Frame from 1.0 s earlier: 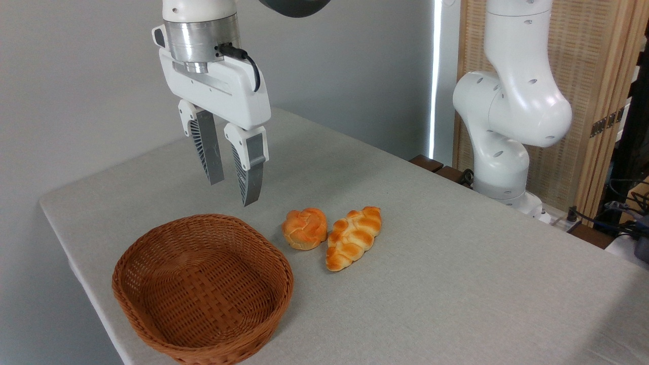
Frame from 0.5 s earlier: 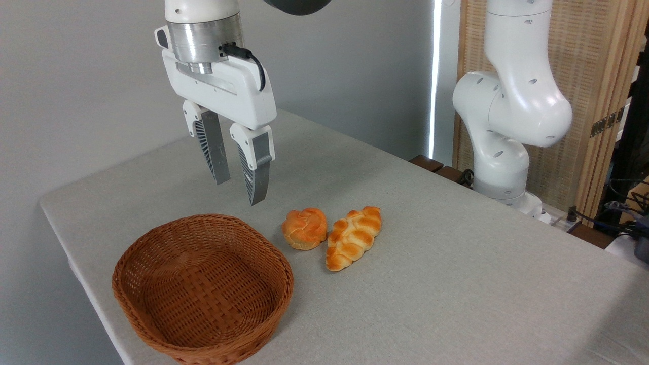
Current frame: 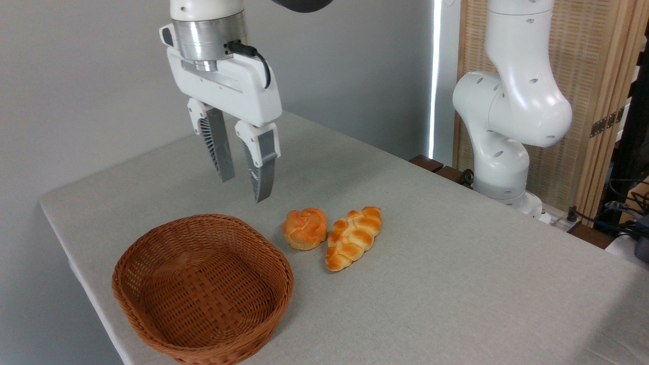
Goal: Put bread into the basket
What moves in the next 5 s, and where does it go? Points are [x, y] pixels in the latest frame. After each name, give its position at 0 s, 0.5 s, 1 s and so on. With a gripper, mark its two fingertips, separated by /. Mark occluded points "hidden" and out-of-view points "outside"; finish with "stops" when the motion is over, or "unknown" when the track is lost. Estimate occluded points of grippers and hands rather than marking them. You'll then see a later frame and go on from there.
round knotted bread roll: [305, 228] [305, 228] [305, 228] [305, 228] [305, 228] [305, 228] [305, 228] [304, 227] [303, 227] [297, 219] [269, 203]
robot gripper: [228, 178]/[263, 200] [288, 164]/[310, 188] [300, 177]/[315, 201] [308, 195]/[320, 219] [305, 202]/[315, 227] [305, 205]/[314, 230] [305, 208]/[312, 231] [305, 212]/[309, 232] [304, 215]/[306, 232] [299, 208]/[301, 223] [271, 193]/[275, 207]

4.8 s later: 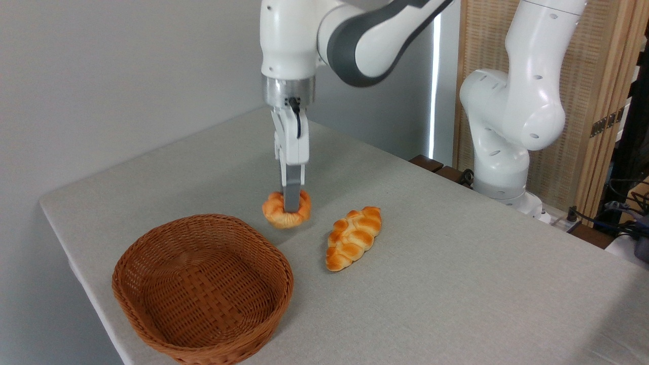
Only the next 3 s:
round knotted bread roll: [287, 208] [242, 197] [200, 229] [182, 260] stops
robot gripper: [290, 197]/[292, 212] [241, 187]/[250, 200] [198, 216]/[208, 231] [179, 246]/[189, 262] [170, 237]/[183, 259] [191, 207]/[215, 235] [234, 182]/[270, 211]

